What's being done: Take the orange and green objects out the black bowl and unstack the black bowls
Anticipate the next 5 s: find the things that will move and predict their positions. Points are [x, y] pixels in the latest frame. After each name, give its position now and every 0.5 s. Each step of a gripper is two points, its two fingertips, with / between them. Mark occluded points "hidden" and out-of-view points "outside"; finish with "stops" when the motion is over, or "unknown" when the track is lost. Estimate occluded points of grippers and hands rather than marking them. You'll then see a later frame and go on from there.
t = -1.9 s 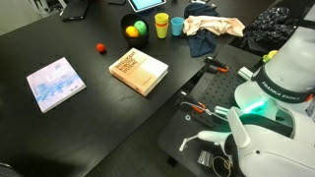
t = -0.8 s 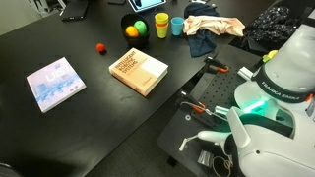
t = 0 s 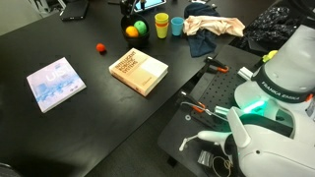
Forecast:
gripper: [142, 9]/[130, 19] [140, 18]/[129, 27] [134, 25]/[123, 34] [136, 26]/[124, 35] [137, 20]/[125, 28] [141, 21]/[129, 30] [140, 26]/[129, 35] [138, 28]/[128, 39] [137, 27]/[128, 38] [137, 21]/[127, 31] [140, 20]/[131, 30]

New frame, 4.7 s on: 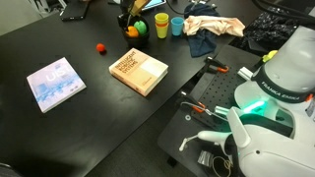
orange ball: [132, 32] [132, 32] [133, 32] [133, 32] [131, 32] [129, 33] [128, 33] [121, 39] [113, 46] [108, 51] [114, 52]
green ball: [140, 28] [140, 27] [140, 27] [140, 28] [138, 28] [137, 28] [138, 28] [136, 30] [134, 32] stops
gripper: [138, 21]/[128, 31] [141, 20]/[132, 30] [138, 22]/[128, 32] [138, 25]/[129, 35] [137, 27]/[127, 36] [134, 34]/[128, 39] [132, 31]/[127, 37] [120, 22]/[114, 27] [109, 37]/[103, 43] [114, 47]/[108, 53] [126, 32]/[117, 41]

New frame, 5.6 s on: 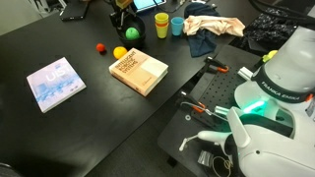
green ball: [132, 34] [132, 34] [133, 33] [133, 32] [133, 32] [133, 32] [122, 32] [105, 34] [103, 48] [105, 48] [107, 49]
gripper: [135, 22]/[124, 32] [137, 28]/[127, 39] [139, 28]/[129, 38] [139, 26]/[129, 36] [139, 26]/[129, 36] [136, 28]/[129, 36] [129, 23]/[121, 31] [106, 27]/[98, 37] [107, 42]/[100, 51] [109, 45]/[101, 55] [114, 28]/[104, 39]

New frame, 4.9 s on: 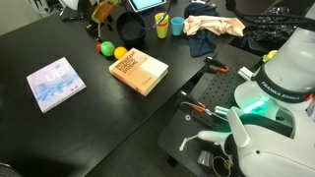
large black bowl: [130, 27] [130, 27] [130, 27] [130, 27] [130, 27] [131, 27] [133, 22] [134, 20] [129, 15] [124, 7] [132, 11]
gripper: [112, 31]/[102, 41] [126, 21]/[115, 31] [129, 24]/[116, 32] [127, 21]/[113, 27] [126, 22]/[113, 28] [125, 21]/[117, 25] [120, 19]/[119, 20] [123, 22]/[123, 22] [116, 17]/[116, 17] [108, 7]/[108, 7] [116, 11]/[115, 12]

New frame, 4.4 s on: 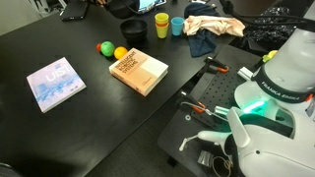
large black bowl: [124, 7] [128, 8] [149, 22] [166, 32] [166, 38] [166, 43] [166, 46] stops
gripper: [109, 8]/[109, 9] [112, 8]/[112, 9] [134, 25]/[133, 25] [149, 36]/[149, 36] [151, 36]/[151, 36] [151, 45]/[150, 45] [153, 52]/[152, 53] [157, 49]/[149, 54] [145, 32]/[132, 41] [132, 25]/[121, 33] [134, 30]/[127, 38]

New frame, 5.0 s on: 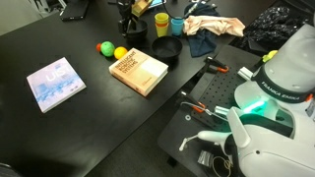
black bowl: [134, 30] [134, 30] [134, 30] [134, 29] [131, 23] [129, 21] [128, 21] [125, 18] [128, 32] [134, 45] [137, 54]
gripper: [134, 30]/[127, 38] [132, 31]/[127, 38] [130, 34]/[129, 36] [128, 34]/[128, 34] [124, 27]/[124, 27] [125, 32]/[125, 32] [121, 30]/[121, 31] [114, 23]/[113, 24] [113, 39]/[113, 40] [123, 55]/[122, 56] [126, 65]/[125, 66]

